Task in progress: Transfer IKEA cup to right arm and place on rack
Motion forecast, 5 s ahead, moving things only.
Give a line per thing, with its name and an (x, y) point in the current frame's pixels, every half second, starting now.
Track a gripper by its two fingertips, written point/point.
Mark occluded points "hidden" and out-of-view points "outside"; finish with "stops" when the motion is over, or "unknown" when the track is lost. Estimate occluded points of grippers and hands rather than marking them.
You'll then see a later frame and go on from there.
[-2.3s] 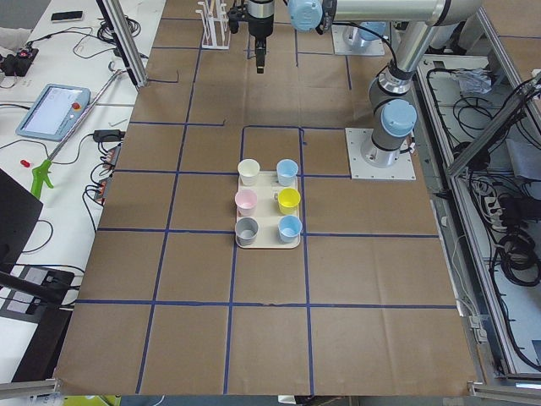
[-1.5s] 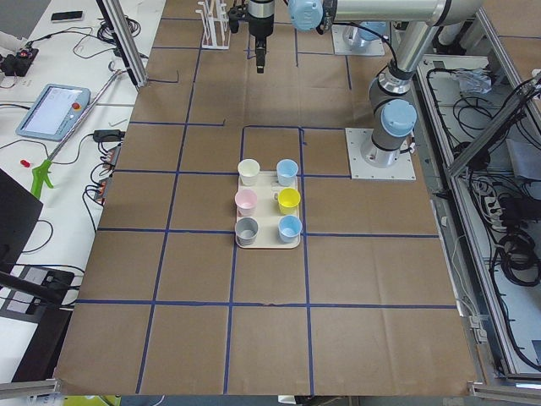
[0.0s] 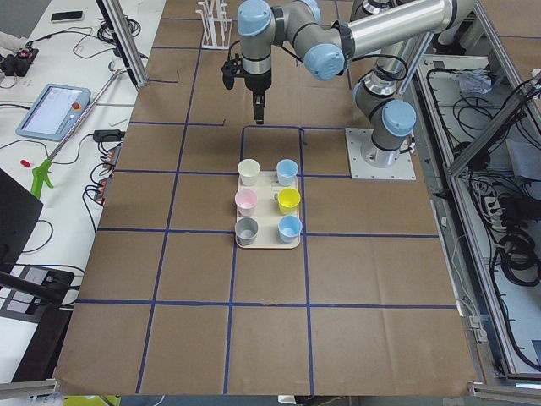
cream cup: (249, 172) (249, 172) (249, 172) (249, 172) (249, 172) (249, 172) (247, 162) (242, 141) (236, 104) (234, 62) (232, 42)
robot's left gripper: (260, 124)/(261, 103) (253, 140)/(253, 120) (246, 161)/(247, 141) (247, 170)/(248, 151) (249, 172)/(250, 153) (251, 166)/(251, 162) (252, 161)/(252, 161) (247, 138)/(247, 137) (237, 96)/(237, 96) (238, 53)/(238, 53) (237, 30)/(237, 29)
robot's right gripper: outside (259, 2)/outside (253, 4)/(257, 6) outside/(252, 4) outside/(246, 5) outside/(258, 12) outside/(257, 11) outside/(255, 8) outside/(253, 2) outside/(251, 7) outside/(250, 9)

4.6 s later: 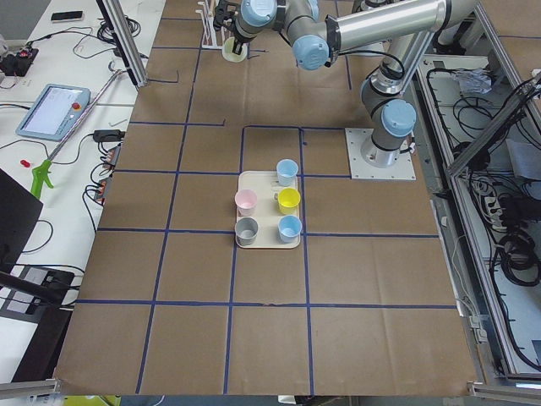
cream cup: (234, 50) (231, 39) (238, 34) (247, 30) (253, 27) (255, 26) stops
robot's left gripper: (238, 42)/(238, 41) (238, 30)/(238, 29) (247, 29)/(247, 29) (257, 26)/(258, 26) (266, 23)/(266, 23) stops
robot's right gripper: outside/(251, 8) outside/(250, 11) outside/(251, 15) (240, 0)/(252, 20) (239, 5)/(252, 24) (240, 11)/(255, 28) (246, 7)/(262, 23) (252, 5)/(268, 22) (255, 12)/(271, 27) (249, 14)/(266, 29) (247, 19)/(263, 32)

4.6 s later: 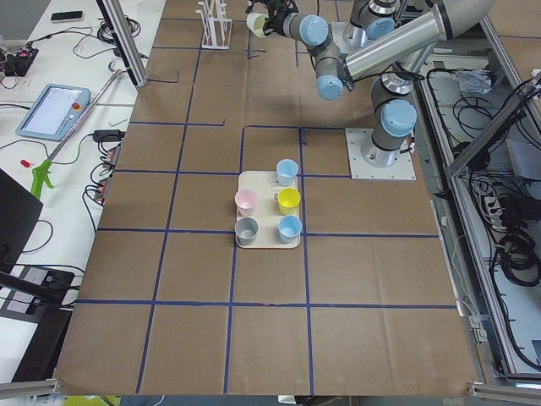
cream cup: (257, 25) (257, 25) (258, 25) (256, 23) (255, 22) (253, 20) (237, 11) hidden hidden hidden hidden
robot's left gripper: (267, 21)/(268, 21) (267, 21)/(268, 21) (267, 21)/(268, 20) (267, 20)/(268, 20) (262, 24)/(271, 17) (250, 38)/(265, 21) (238, 55)/(250, 35) (227, 80)/(229, 56) (247, 81)/(244, 61) (267, 75)/(264, 57) (274, 82)/(275, 65)
robot's right gripper: (248, 15)/(265, 30) (247, 20)/(263, 33) (247, 22)/(262, 34) (248, 24)/(260, 34) (248, 23)/(260, 33) (242, 18)/(253, 29) (226, 6)/(236, 18) outside/(217, 8) outside outside outside

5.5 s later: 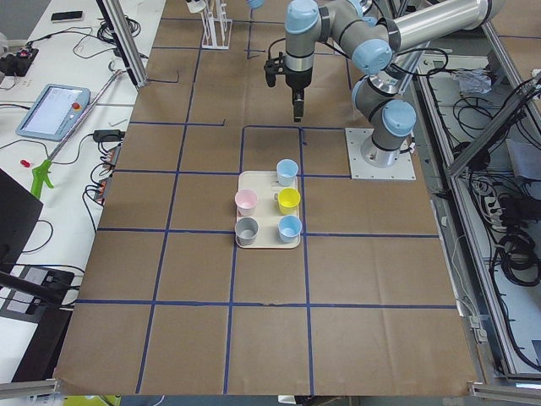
cream cup: (196, 3) (197, 8) (198, 14) (199, 19) stops
light blue cup: (287, 172) (287, 172) (287, 172) (287, 172) (287, 172) (286, 172) (274, 156) (263, 140) (239, 102) (211, 57) (208, 42)
robot's left gripper: (297, 121)/(296, 102) (301, 142)/(299, 123) (293, 159)/(292, 140) (290, 168)/(289, 149) (289, 173)/(288, 157) (289, 170)/(288, 163) (283, 164)/(283, 163) (269, 138)/(269, 138) (240, 96)/(241, 95) (216, 52)/(217, 51) (210, 31)/(211, 30)
robot's right gripper: (188, 1)/outside (190, 5)/outside (191, 8)/outside (190, 2)/outside outside outside outside outside outside outside outside/(235, 2)

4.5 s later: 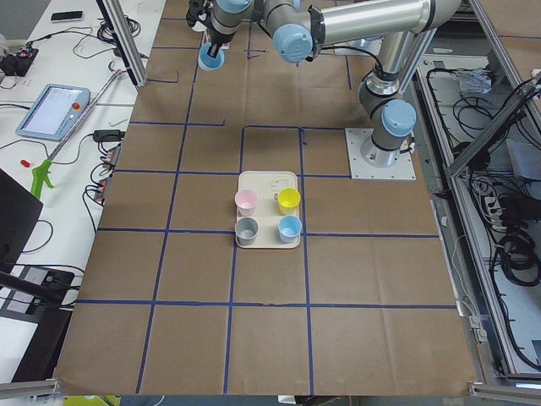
light blue cup: (211, 57) (208, 42) (210, 33) (219, 31) (228, 29) stops
robot's left gripper: (216, 52)/(216, 51) (210, 31)/(211, 30) (221, 30)/(222, 29) (226, 26)/(227, 26) (239, 25)/(239, 24) stops
robot's right gripper: outside outside/(235, 2) outside/(239, 14) (230, 1)/(242, 21) (228, 6)/(241, 26) (226, 11)/(239, 30) (224, 15)/(237, 34) (223, 17)/(237, 36) (223, 18)/(236, 36) (222, 22)/(235, 39) (223, 24)/(233, 38)

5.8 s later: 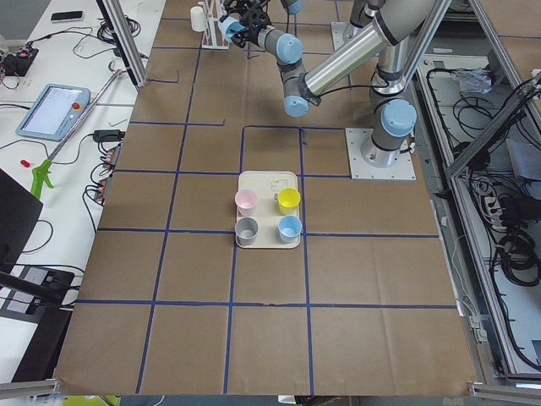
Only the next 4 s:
light blue cup: (230, 29) (221, 19) (212, 10) (205, 1) hidden hidden hidden hidden (204, 2)
robot's left gripper: (233, 31)/(246, 17) (226, 38)/(242, 21) (216, 53)/(229, 32) (194, 70)/(198, 46) (211, 78)/(210, 58) (239, 78)/(237, 59) (254, 76)/(252, 58) stops
robot's right gripper: (222, 24)/(232, 37) (220, 21)/(230, 35) (205, 3)/(213, 16) outside outside outside outside outside outside

